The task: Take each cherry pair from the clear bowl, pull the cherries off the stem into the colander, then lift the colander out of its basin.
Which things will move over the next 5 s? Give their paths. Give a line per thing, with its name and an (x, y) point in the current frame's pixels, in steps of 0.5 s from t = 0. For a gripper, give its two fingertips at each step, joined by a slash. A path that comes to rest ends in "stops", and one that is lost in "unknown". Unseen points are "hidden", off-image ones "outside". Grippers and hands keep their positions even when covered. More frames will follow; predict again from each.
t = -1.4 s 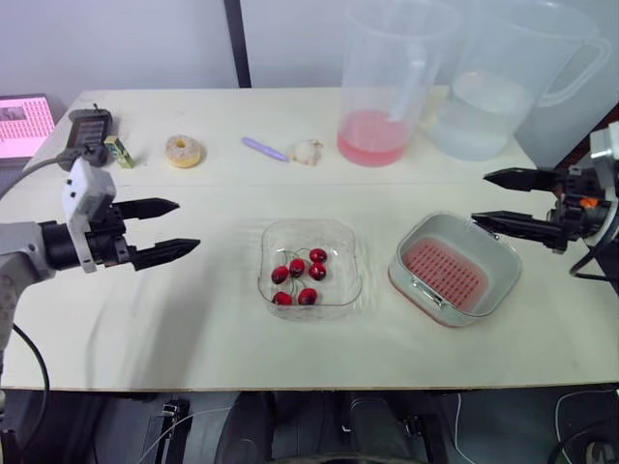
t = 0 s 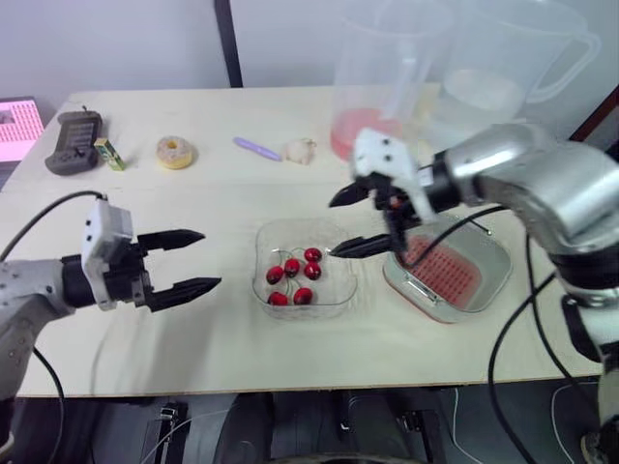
red cherry: (312, 255) (311, 255) (309, 254) (308, 253) (308, 257) (308, 261) (309, 255) (311, 234) (305, 191) (288, 162) (284, 154)
red cherry: (312, 271) (312, 270) (311, 269) (310, 268) (305, 272) (299, 276) (304, 268) (303, 247) (286, 201) (266, 170) (260, 162)
red cherry: (292, 267) (290, 267) (289, 267) (287, 267) (287, 267) (287, 267) (290, 261) (299, 256) (310, 253) stops
red cherry: (275, 275) (273, 275) (272, 275) (271, 275) (271, 275) (271, 275) (274, 268) (284, 258) (294, 248) stops
green forked cherry stem: (298, 254) (296, 254) (295, 254) (293, 253) (294, 254) (294, 254) (295, 247) (298, 223) (294, 169) (280, 135) (277, 130)
green forked cherry stem: (281, 256) (280, 256) (279, 256) (278, 255) (278, 255) (278, 255) (284, 248) (297, 241) (313, 238) stops
left gripper: (205, 236)/(221, 280) (200, 230)/(219, 272) (195, 224)/(216, 263) (190, 218)/(213, 254) (191, 220)/(214, 257) (192, 223)/(216, 260) (193, 221)/(216, 259) (198, 206)/(220, 242) (223, 165)/(240, 197) (268, 112)/(281, 134) (283, 98)/(291, 106)
right gripper: (328, 205)/(328, 253) (321, 217)/(322, 259) (314, 229)/(317, 266) (308, 242)/(311, 272) (307, 246)/(310, 271) (306, 251)/(309, 270) (308, 246)/(310, 264) (311, 225)/(310, 244) (306, 181)/(299, 202) (288, 153)/(280, 175) (289, 142)/(277, 171)

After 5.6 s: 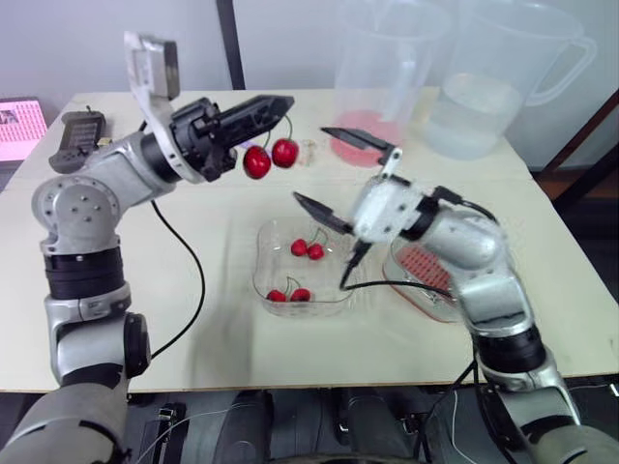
red cherry: (284, 153) (297, 171) (302, 176) (311, 178) (320, 188) (354, 231) (407, 237) (453, 259) (438, 263) stops
red cherry: (256, 162) (269, 180) (275, 186) (283, 182) (288, 185) (296, 199) (290, 188) (288, 191) (293, 190) (295, 190) (299, 189)
green forked cherry stem: (279, 125) (294, 144) (301, 151) (310, 148) (314, 153) (317, 172) (310, 163) (309, 166) (314, 164) (319, 166) (320, 163)
left gripper: (289, 98)/(294, 101) (306, 119)/(310, 123) (312, 127)/(317, 130) (321, 123)/(326, 126) (325, 128)/(330, 132) (333, 144)/(338, 148) (326, 132)/(330, 136) (325, 136)/(330, 139) (330, 133)/(334, 137) (337, 134)/(342, 137) (338, 131)/(343, 135)
right gripper: (320, 129)/(292, 192) (323, 156)/(309, 187) (309, 160)/(287, 179) (314, 165)/(289, 180) (322, 178)/(299, 192) (352, 220)/(335, 241) (402, 227)/(387, 248) (447, 232)/(437, 256) (402, 168)/(388, 204) (317, 174)/(297, 199) (305, 178)/(275, 203)

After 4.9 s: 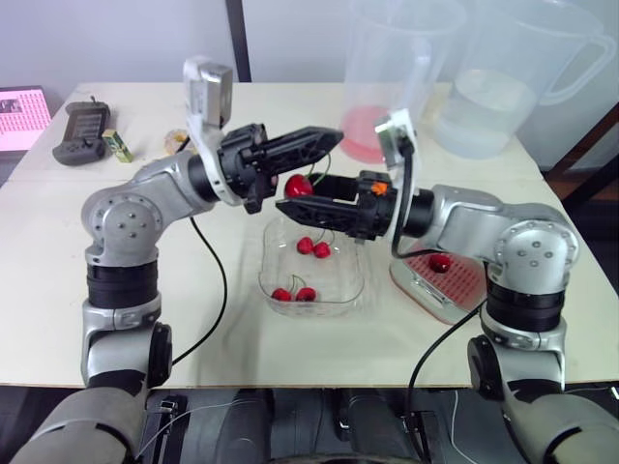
red cherry: (299, 188) (298, 189) (300, 188) (299, 186) (298, 197) (299, 232) (388, 244) (473, 252) (457, 264) stops
green forked cherry stem: (320, 163) (320, 163) (320, 163) (320, 161) (319, 169) (321, 170) (311, 185) (298, 202) (278, 211) (215, 239) (167, 311)
left gripper: (339, 130)/(343, 134) (338, 131)/(342, 135) (339, 132)/(343, 136) (339, 129)/(344, 133) (338, 138)/(343, 142) (343, 135)/(348, 139) (332, 154)/(337, 158) (317, 176)/(322, 180) (296, 188)/(302, 191) (230, 217)/(234, 219) (164, 281)/(174, 283)
right gripper: (306, 177)/(275, 204) (304, 181)/(275, 199) (304, 186)/(275, 205) (305, 181)/(276, 197) (302, 191)/(277, 208) (304, 224)/(281, 243) (391, 235)/(373, 255) (475, 232)/(461, 256) (448, 198)/(436, 240) (375, 174)/(381, 228) (356, 176)/(362, 225)

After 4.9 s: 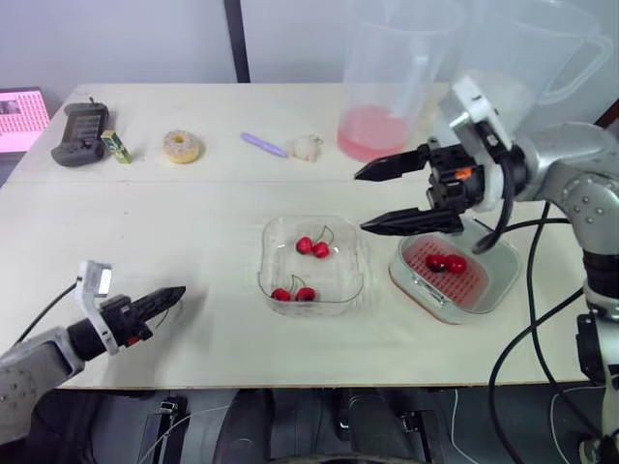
red cherry: (321, 250) (321, 250) (319, 249) (317, 248) (316, 249) (314, 249) (308, 251) (297, 252) (294, 251) (293, 249) (289, 247)
red cherry: (305, 246) (305, 246) (303, 245) (300, 245) (299, 245) (297, 246) (294, 255) (291, 267) (290, 267) (286, 263) (277, 258)
green forked cherry stem: (325, 234) (325, 234) (323, 233) (321, 233) hidden hidden hidden (293, 242) (290, 242) (285, 239) (278, 235)
red cherry pair with stem: (293, 293) (293, 293) (291, 292) (290, 292) (289, 292) (287, 292) (286, 292) (285, 291) (285, 291) (286, 288) (284, 283)
clear plastic bowl: (310, 266) (310, 266) (308, 265) (306, 265) (305, 265) (304, 265) (303, 265) (302, 265) (301, 265) (302, 262) (301, 258)
left gripper: (181, 286)/(186, 288) (97, 261)/(127, 265) (168, 210)/(187, 236) (222, 172)/(234, 215) (211, 187)/(227, 228) (199, 203)/(219, 242) (194, 211)/(217, 249) (199, 210)/(221, 249) (203, 211)/(225, 249) stops
right gripper: (354, 177)/(360, 226) (365, 175)/(368, 221) (390, 183)/(384, 230) (404, 193)/(390, 239) (368, 210)/(358, 250) (333, 227)/(326, 260) (310, 237)/(307, 265) (305, 234)/(300, 261) (300, 233)/(292, 261) (299, 238)/(295, 264) (291, 238)/(289, 259)

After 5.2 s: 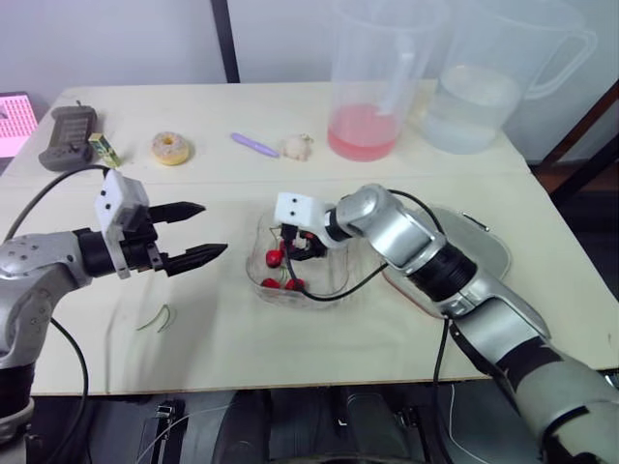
red cherry: (286, 247) (286, 248) (310, 207) (326, 151) (328, 141) (319, 138) (317, 140) (325, 150) (337, 162) (356, 196) (407, 226)
red cherry: (274, 258) (273, 256) (290, 214) (305, 160) (307, 148) (298, 147) (294, 144) (299, 154) (306, 166) (309, 171) (304, 174)
green forked cherry stem: (276, 235) (278, 234) (301, 188) (325, 128) (329, 120) (319, 117) (314, 118) (320, 127) (329, 138) (334, 146) (329, 149)
red cherry pair with stem: (282, 282) (288, 280) (292, 280) stops
clear plastic bowl: (299, 257) (305, 255) stops
left gripper: (206, 208)/(228, 246) (209, 207)/(231, 245) (219, 165)/(243, 197) (257, 114)/(284, 137) (305, 84)/(335, 104) (323, 93)/(343, 105) (326, 96)/(336, 100) (337, 105)/(344, 109) (349, 116)/(356, 120) (354, 121)/(361, 125) (348, 124)/(355, 127)
right gripper: (288, 238)/(286, 257) (287, 239)/(286, 257) (313, 197)/(310, 215) (331, 143)/(324, 160) (333, 134)/(324, 151) (329, 132)/(317, 151) (342, 139)/(318, 168) (344, 147)/(320, 170) (344, 155)/(323, 169) (357, 188)/(337, 197) (409, 216)/(390, 229)

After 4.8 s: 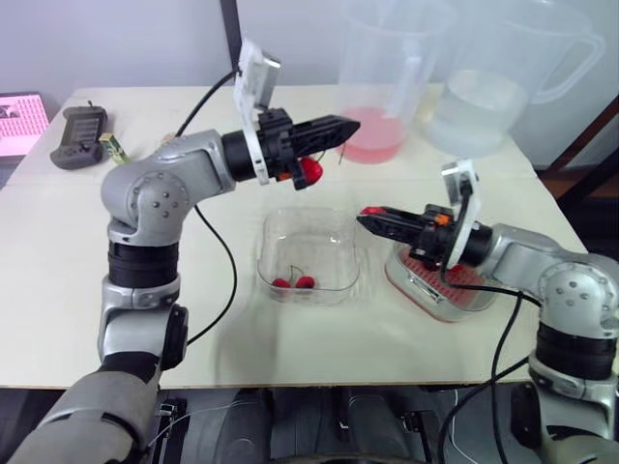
red cherry: (373, 217) (458, 241) (444, 249) (441, 250) (441, 250) hidden hidden (439, 251) (442, 252) (442, 252) hidden
red cherry: (309, 172) (296, 178) (311, 187) (318, 190) (323, 201) (337, 246) (398, 270) (459, 295) (454, 297) (449, 298) (446, 297)
green forked cherry stem: (335, 146) (320, 155) (338, 164) (344, 164) (345, 164) (336, 169) (315, 175) (293, 180) (204, 251) (171, 300) (167, 308)
left gripper: (354, 121)/(361, 125) (339, 129)/(345, 131) (358, 138)/(365, 142) (365, 138)/(371, 142) (367, 137)/(374, 141) (360, 140)/(366, 144) (337, 150)/(343, 153) (314, 160)/(320, 162) (224, 232)/(229, 235) (177, 277)/(191, 284) (135, 246)/(156, 259)
right gripper: (375, 207)/(356, 218) (459, 230)/(440, 246) (403, 178)/(389, 208) (360, 174)/(343, 197) (329, 190)/(308, 204) (344, 232)/(328, 248) (412, 241)/(396, 267) (480, 249)/(464, 287) (391, 193)/(403, 247) (359, 192)/(378, 250) (356, 200)/(372, 257)

